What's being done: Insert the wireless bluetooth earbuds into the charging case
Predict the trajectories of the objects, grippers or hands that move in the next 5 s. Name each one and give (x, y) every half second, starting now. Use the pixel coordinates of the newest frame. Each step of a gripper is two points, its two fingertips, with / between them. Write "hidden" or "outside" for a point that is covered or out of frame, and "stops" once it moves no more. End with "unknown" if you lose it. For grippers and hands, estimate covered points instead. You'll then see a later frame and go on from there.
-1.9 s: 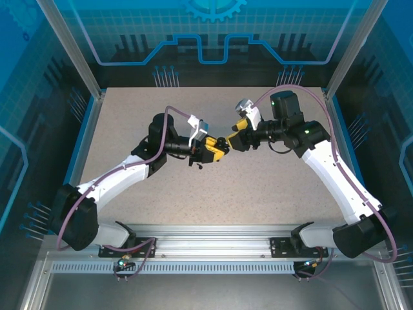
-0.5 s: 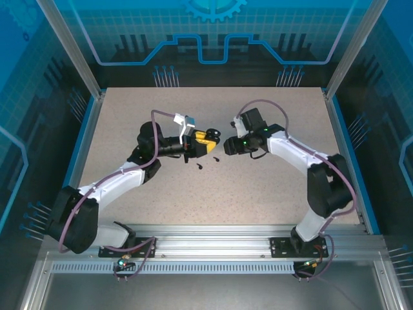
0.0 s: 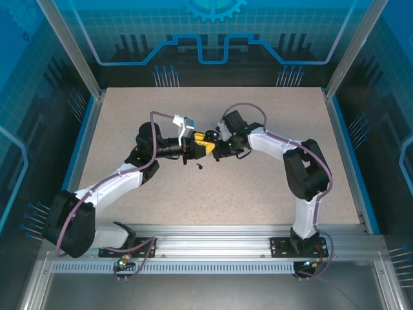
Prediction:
robot's right gripper: (215, 154)/(224, 153) (214, 159)/(222, 157) (218, 161)/(227, 159) (224, 158)/(232, 156) (220, 156)/(228, 153) (218, 155)/(225, 153) (220, 158)/(226, 155) (221, 158)/(226, 155) (223, 157)/(226, 156) (227, 154)/(230, 154) (235, 133)/(237, 133)

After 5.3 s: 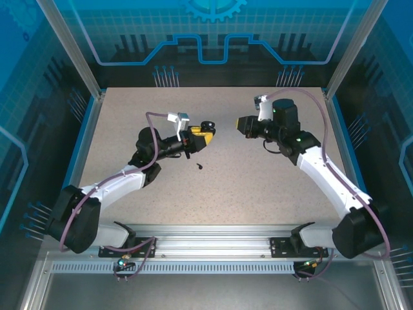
black earbud charging case: (208, 128) (213, 128) (221, 129) (221, 127) stops
black wireless earbud: hidden hidden hidden hidden hidden hidden hidden hidden hidden (230, 156) (197, 172)
robot's left gripper: (210, 132)/(211, 134) (215, 132)/(216, 134) (223, 133)/(225, 136) (225, 131)/(227, 134) (224, 129)/(225, 132) stops
robot's right gripper: (237, 122)/(240, 122) (233, 115)/(235, 115) (227, 116)/(230, 116) (225, 118)/(227, 118) (223, 119)/(225, 118) (223, 119)/(225, 118) (224, 119)/(226, 118) (224, 118)/(226, 117) (224, 119)/(227, 117) (223, 123)/(228, 119) (226, 125)/(232, 123)

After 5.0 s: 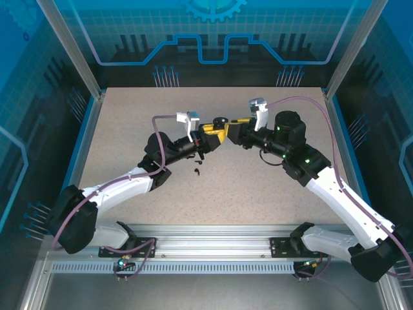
black earbud charging case: (220, 124) (198, 119) (182, 128) (178, 129) (178, 130) (178, 130) (178, 130) (179, 130) (185, 134) (202, 141) (215, 143)
robot's left gripper: (223, 128)/(225, 131) (201, 123)/(203, 125) (181, 132)/(184, 134) (180, 133)/(183, 135) (180, 133)/(182, 135) (180, 133)/(182, 135) (180, 133)/(182, 135) (180, 133)/(183, 135) (187, 138)/(189, 139) (204, 144)/(206, 146) (217, 149)/(218, 151)
robot's right gripper: (226, 125)/(233, 123) (229, 135)/(237, 133) (203, 163)/(210, 161) (191, 166)/(198, 164) (191, 171)/(198, 169) (192, 173)/(199, 170) (194, 172)/(197, 171) (208, 167)/(211, 166) (223, 146)/(225, 146) (231, 134)/(233, 133) (228, 136)/(230, 135)

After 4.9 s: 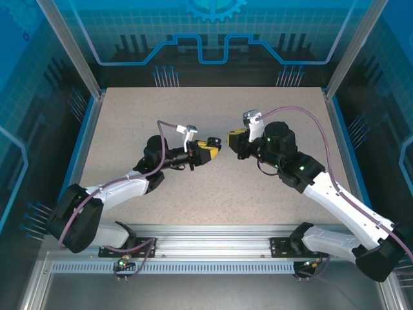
robot's right gripper: (229, 135)/(231, 134) (224, 139)/(226, 138) (223, 140)/(225, 138) (223, 141)/(225, 139) (220, 142)/(223, 140) (218, 145)/(224, 140) (220, 143)/(230, 136) (220, 142)/(231, 136) (218, 143)/(230, 137) (219, 142)/(232, 135) (239, 139)/(254, 137)

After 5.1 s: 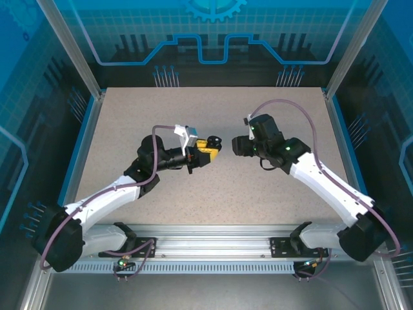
black earbud charging case: (214, 143) (206, 140) (197, 138) stops
black wireless earbud: (218, 146) (210, 143) (201, 141) stops
robot's left gripper: (215, 147)/(216, 150) (202, 142)/(204, 145) (199, 141)/(201, 144) stops
robot's right gripper: (237, 143)/(252, 141) (216, 160)/(227, 158) (196, 162)/(206, 159) (198, 165)/(208, 161) (201, 164)/(212, 159) (206, 162)/(217, 157) (217, 161)/(228, 156) (207, 155)/(217, 154) (201, 162)/(210, 163) (200, 161)/(209, 161) (201, 160)/(210, 159)

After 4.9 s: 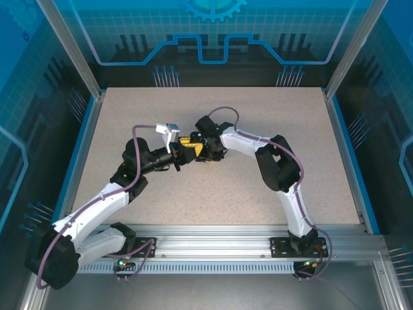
robot's right gripper: (200, 160)/(209, 160) (202, 160)/(210, 159) (203, 160)/(210, 159) (204, 160)/(210, 159) (204, 159)/(209, 158) (201, 158)/(210, 156) (202, 157)/(209, 156) (202, 158)/(209, 156) (202, 158)/(209, 156) (204, 158)/(209, 157) (209, 160)/(213, 159)

